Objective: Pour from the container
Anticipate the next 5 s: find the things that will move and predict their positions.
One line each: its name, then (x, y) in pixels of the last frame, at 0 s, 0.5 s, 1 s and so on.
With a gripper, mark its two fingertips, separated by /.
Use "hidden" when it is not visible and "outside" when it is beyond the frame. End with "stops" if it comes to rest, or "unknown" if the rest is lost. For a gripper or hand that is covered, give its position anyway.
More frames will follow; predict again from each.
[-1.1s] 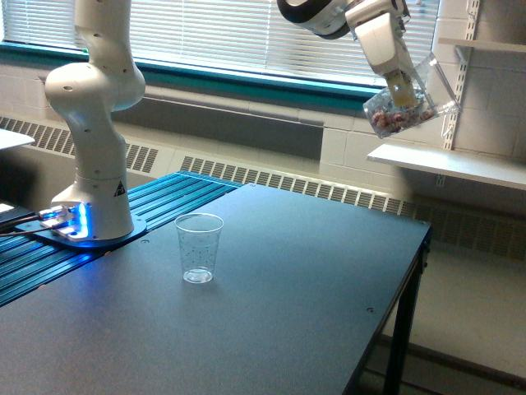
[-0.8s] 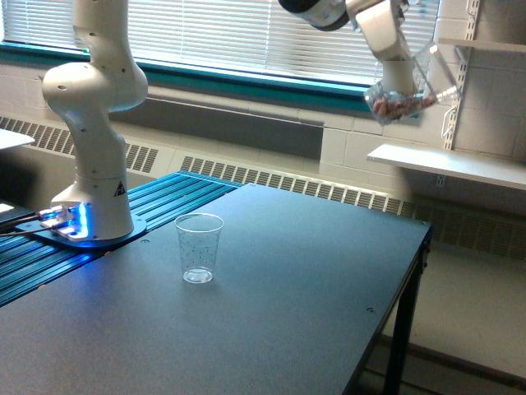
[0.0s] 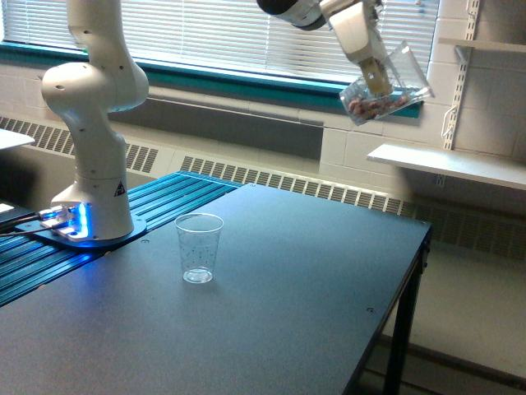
clear rectangular container: (386, 88) (372, 93) (355, 94) (336, 100) (317, 107) (297, 113) (272, 118) (245, 124) (222, 132) (201, 141) (182, 152)
reddish candy pieces: (373, 107) (359, 112) (342, 113) (323, 118) (304, 124) (284, 129) (258, 133) (231, 138) (208, 144) (187, 152) (168, 161)
gripper: (383, 91)/(384, 92) (367, 99)/(368, 99) (352, 99)/(352, 99) (330, 107)/(330, 106) (313, 114)/(313, 114) (296, 119)/(296, 119) (270, 125)/(270, 124) (243, 131)/(243, 131) (221, 136)/(221, 135) (200, 147)/(200, 147) (183, 155)/(183, 155)

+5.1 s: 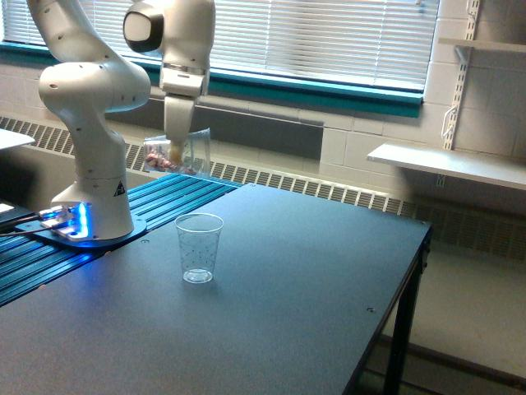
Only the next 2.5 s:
clear rectangular container: (178, 154) (162, 163) (161, 171) (159, 179) (163, 179) (167, 180)
reddish candy pieces: (164, 163) (150, 170) (148, 176) (147, 181) (171, 207) (196, 232)
gripper: (179, 157)/(180, 156) (164, 165)/(165, 164) (159, 170)/(159, 169) (158, 178)/(159, 177) (161, 179)/(162, 178) (163, 180)/(165, 178)

